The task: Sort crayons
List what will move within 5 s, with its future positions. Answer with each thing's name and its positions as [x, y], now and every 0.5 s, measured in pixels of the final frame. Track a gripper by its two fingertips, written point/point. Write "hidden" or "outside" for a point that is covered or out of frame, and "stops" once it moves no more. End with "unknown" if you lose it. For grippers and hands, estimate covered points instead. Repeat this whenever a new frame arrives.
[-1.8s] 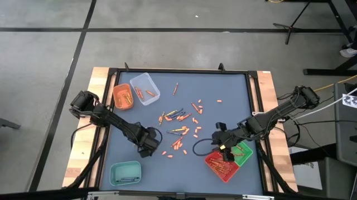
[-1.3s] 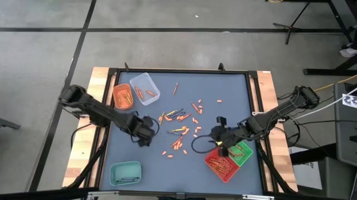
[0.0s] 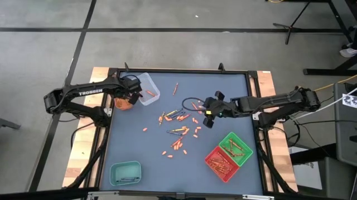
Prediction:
robot's left gripper: [122, 93]/[123, 93] [123, 92]/[126, 94] [125, 92]/[127, 93] [125, 92]/[127, 93] [125, 92]/[128, 93] [128, 90]/[131, 92] [134, 87]/[137, 88] [138, 90]/[141, 92] [140, 93]/[143, 94] [142, 95]/[145, 96] [149, 96]/[151, 98]
robot's right gripper: [201, 110]/[203, 106] [195, 104]/[197, 100] [193, 102]/[196, 98] [193, 107]/[196, 104] [193, 109]/[195, 107] [194, 108]/[194, 108] [188, 106]/[188, 106] [188, 109]/[189, 109] [190, 111]/[192, 108] stops

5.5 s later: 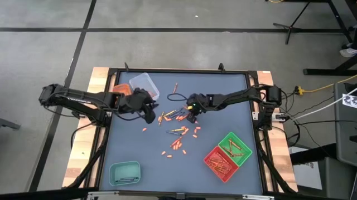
orange crayon: [187, 109] [173, 107] [168, 106] [166, 106] [165, 103] stops
robot's left gripper: [157, 102]/[159, 105] [158, 110]/[159, 113] [159, 110]/[160, 113] [162, 107]/[163, 110] [164, 102]/[165, 104] [164, 101]/[165, 104] [163, 104]/[164, 107] [163, 101]/[165, 103] stops
robot's right gripper: [190, 110]/[190, 110] [176, 109]/[176, 109] [167, 108]/[167, 108] [167, 106]/[167, 105] stops

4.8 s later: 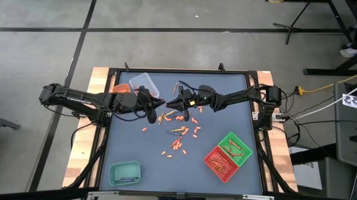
orange crayon: [165, 103] [163, 101] hidden hidden [148, 97] stops
robot's left gripper: [165, 101]/[165, 101] [162, 98]/[162, 99] [148, 88]/[148, 88] [141, 82]/[143, 83] [142, 82]/[146, 83] [165, 85]/[167, 87] [178, 84]/[180, 85] [176, 86]/[178, 88] [174, 89]/[177, 90] [174, 91]/[176, 92] [175, 92]/[175, 92]
robot's right gripper: [167, 104]/[166, 104] [167, 105]/[168, 101] [173, 102]/[175, 98] [174, 98]/[177, 94] [174, 98]/[177, 95] [186, 97]/[188, 93] [198, 98]/[200, 94] [201, 101]/[202, 97] [201, 101]/[202, 97] [201, 101]/[202, 97] [208, 100]/[210, 96]

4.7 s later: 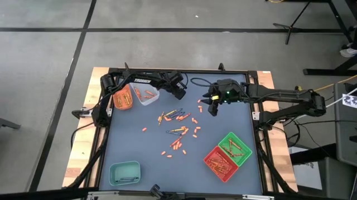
red-orange crayon: hidden hidden hidden [206, 97] [215, 93] [216, 96] [216, 100] [216, 105] [216, 111] [223, 134] [230, 146]
robot's left gripper: [175, 91]/[176, 92] [175, 92]/[175, 92] [184, 93]/[184, 93] [205, 99]/[205, 99] [214, 95]/[214, 95] [215, 96]/[215, 97] [215, 98]/[215, 98] [214, 100]/[215, 101] [208, 107]/[209, 110] [204, 113]/[205, 117] [204, 114]/[205, 117]
robot's right gripper: [201, 101]/[203, 97] [213, 101]/[214, 97] [214, 108]/[216, 104] [210, 107]/[211, 103] [208, 105]/[209, 102] [208, 104]/[208, 100] [208, 103]/[208, 100] [208, 105]/[208, 104] [211, 119]/[211, 118] [221, 145]/[221, 144] [235, 158]/[236, 157]

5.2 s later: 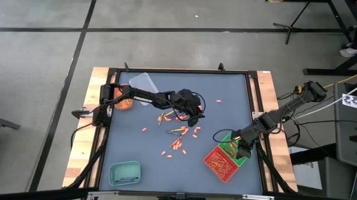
robot's left gripper: [204, 114]/[205, 117] [204, 116]/[205, 119] [202, 122]/[202, 125] [193, 114]/[193, 117] [190, 114]/[191, 117] [188, 113]/[189, 116] [188, 116]/[188, 117] [188, 116]/[188, 117] [191, 116]/[191, 117] [197, 117]/[197, 117] [204, 120]/[204, 120]
robot's right gripper: [237, 159]/[237, 158] [239, 157]/[239, 156] [238, 157]/[239, 154] [237, 157]/[239, 154] [234, 159]/[234, 155] [228, 155]/[228, 151] [223, 148]/[223, 144] [220, 142]/[220, 138] [219, 139]/[219, 134] stops

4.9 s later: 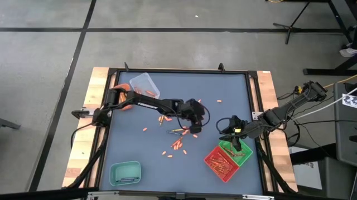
robot's left gripper: [203, 119]/[203, 119] [198, 135]/[198, 135] [193, 141]/[193, 141] [193, 141]/[193, 141] [193, 141]/[193, 141] [193, 141]/[193, 141] [193, 140]/[193, 140] [193, 140]/[193, 140] [196, 140]/[196, 140] [211, 135]/[211, 135] [221, 132]/[221, 133]

